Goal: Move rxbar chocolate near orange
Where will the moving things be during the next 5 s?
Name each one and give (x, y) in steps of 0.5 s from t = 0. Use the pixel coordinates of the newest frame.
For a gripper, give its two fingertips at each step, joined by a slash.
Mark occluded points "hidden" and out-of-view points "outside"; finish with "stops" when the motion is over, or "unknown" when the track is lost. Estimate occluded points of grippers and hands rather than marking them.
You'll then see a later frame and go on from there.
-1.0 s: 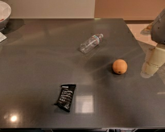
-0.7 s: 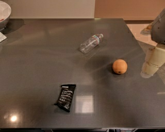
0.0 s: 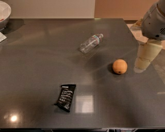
robot gripper with beige fingers: (131, 29)/(138, 71) (109, 29)/(121, 68) (87, 33)/(105, 70) (75, 41)/(99, 75) (65, 50)/(95, 81) (60, 58)/(93, 85) (57, 64)/(90, 89) (54, 69)/(87, 93) (52, 75)/(85, 98) (55, 84)/(78, 99) (60, 91)/(72, 98)

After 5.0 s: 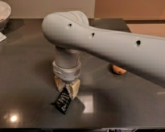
black RXBAR chocolate bar: (65, 98) (63, 98) (67, 94) (75, 88) (87, 81) (92, 75) (95, 68) (98, 64) (102, 61) (104, 58) (106, 56)
robot gripper with beige fingers: (60, 91)/(72, 98) (60, 91)/(71, 98) (64, 87)/(75, 95) (73, 81)/(84, 90) (85, 74)/(95, 83) (90, 67)/(100, 76) (92, 61)/(102, 70) (96, 57)/(105, 65) (99, 54)/(109, 62) (102, 52)/(111, 59) (104, 50)/(112, 57)

